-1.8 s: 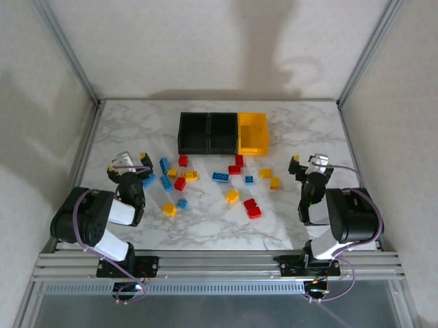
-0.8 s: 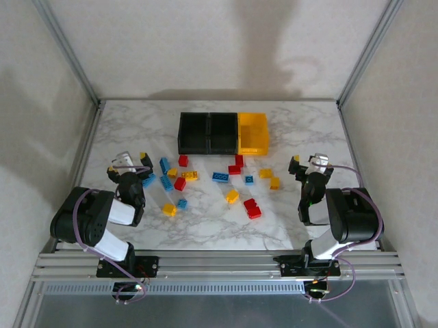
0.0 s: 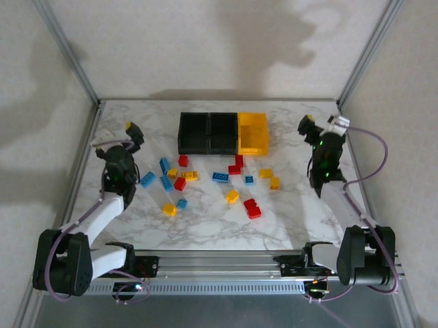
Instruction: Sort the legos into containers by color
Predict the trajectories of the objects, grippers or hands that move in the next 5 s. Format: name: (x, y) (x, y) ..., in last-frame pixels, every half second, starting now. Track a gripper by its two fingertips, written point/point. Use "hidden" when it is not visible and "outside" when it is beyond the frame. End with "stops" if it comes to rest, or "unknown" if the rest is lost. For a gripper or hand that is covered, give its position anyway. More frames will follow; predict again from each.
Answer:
yellow lego brick: (266, 174) (266, 174) (266, 174) (265, 173) (264, 172) hidden hidden (251, 141) stops
robot's left gripper: (106, 139)/(127, 125) (145, 144)/(163, 133) (180, 171)/(196, 165) (183, 175)/(200, 169) (183, 176)/(200, 170) (179, 175)/(195, 168) (174, 175)/(192, 167) (175, 174)/(192, 166) (174, 174)/(191, 166) (170, 174)/(187, 167) (172, 174)/(189, 171)
robot's right gripper: (310, 118)/(331, 127) (288, 139)/(302, 147) (263, 165)/(278, 168) (258, 172)/(272, 172) (258, 167)/(268, 168) (248, 129)/(258, 130) (246, 132)/(256, 132) (246, 137)/(257, 138) (246, 134)/(259, 135) (252, 137)/(265, 138) (254, 154)/(267, 155)

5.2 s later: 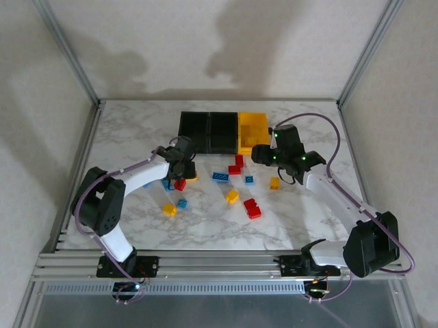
red lego brick: (180, 184) (180, 184) (180, 185) (198, 156) (222, 138) hidden hidden hidden (230, 137) stops
robot's left gripper: (173, 173)/(189, 172) (176, 181)/(188, 181) (178, 182)/(184, 182) (195, 152)/(201, 152) (219, 133)/(225, 133) (221, 132)/(227, 131) (219, 132)/(230, 131) (218, 137)/(232, 136) (206, 169)/(227, 169) (212, 177)/(233, 179) (215, 176)/(232, 179)
robot's right gripper: (255, 153)/(268, 154) (255, 153)/(268, 154) (254, 153)/(267, 154) (250, 162)/(261, 163) (251, 165)/(262, 166) (252, 165)/(263, 166) (253, 165)/(264, 166) (252, 166)/(265, 167) (246, 187)/(260, 185) (249, 187)/(263, 186) (249, 186)/(264, 186)

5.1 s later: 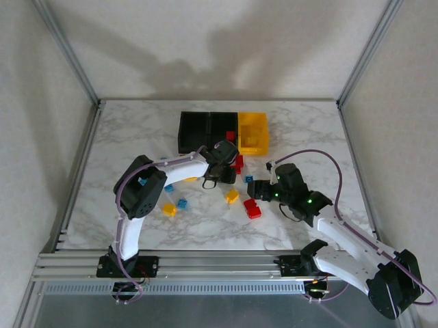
robot's left gripper: (217, 177)/(230, 179) (211, 167)/(225, 169) (189, 147)/(202, 145) (187, 135)/(200, 133) (187, 139)/(200, 136) (185, 138)/(202, 135) (190, 135)/(207, 132) (188, 177)/(206, 173) (180, 177)/(197, 172) stops
robot's right gripper: (250, 186)/(264, 186) (248, 186)/(262, 185) (234, 166)/(247, 166) (232, 162)/(246, 162) (233, 161)/(247, 162) (234, 161)/(248, 162) (241, 165)/(255, 166) (243, 168)/(258, 170) (229, 169)/(244, 170) (229, 170)/(241, 170) (229, 168)/(239, 168)

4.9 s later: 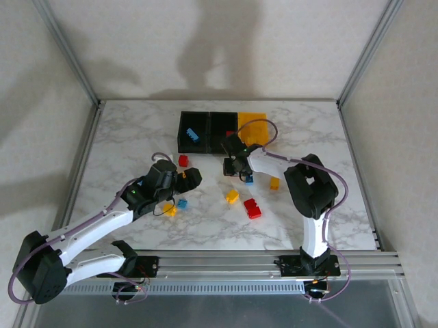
red lego brick: (233, 170) hidden hidden hidden (220, 137) hidden hidden (219, 137) stops
robot's right gripper: (229, 171)/(239, 171) (217, 137)/(227, 137) (220, 133)/(230, 132) (218, 132)/(228, 132) (216, 132)/(229, 131) (216, 133)/(229, 133) (227, 136)/(241, 136) (246, 174)/(259, 174) (231, 185)/(246, 185) (222, 196)/(235, 196) (219, 191)/(230, 191)

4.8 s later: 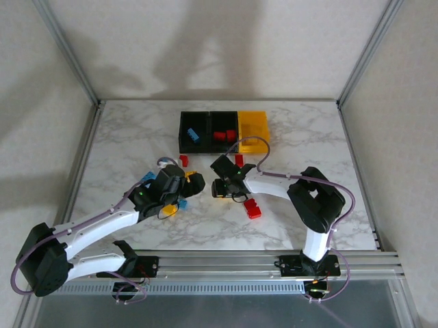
yellow lego brick: (224, 194) hidden hidden hidden hidden hidden (254, 126) stops
robot's left gripper: (183, 186)/(200, 180) (183, 185)/(200, 179) (187, 180)/(204, 174) (187, 181)/(204, 175) (187, 181)/(204, 175) (185, 177)/(203, 170) (166, 179)/(183, 171) (162, 187)/(175, 182) (165, 189)/(171, 187) (167, 174)/(173, 172) (192, 143)/(198, 142)
robot's right gripper: (217, 192)/(228, 192) (224, 167)/(236, 167) (248, 130)/(259, 132) (249, 125)/(259, 126) (247, 125)/(259, 127) (247, 124)/(260, 126) (245, 141)/(258, 142) (228, 178)/(239, 174) (227, 180)/(238, 177) (227, 179)/(238, 176) (231, 180)/(242, 178)

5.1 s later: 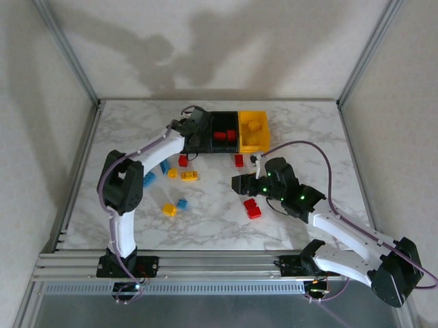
robot's left gripper: (194, 141)/(200, 140) (196, 136)/(202, 135) (195, 137)/(202, 136) (193, 138)/(202, 137) (179, 143)/(190, 140) (163, 180)/(178, 176) (175, 199)/(192, 198) (181, 203)/(190, 203) (191, 186)/(198, 186) (192, 152)/(199, 151) (195, 137)/(202, 135)

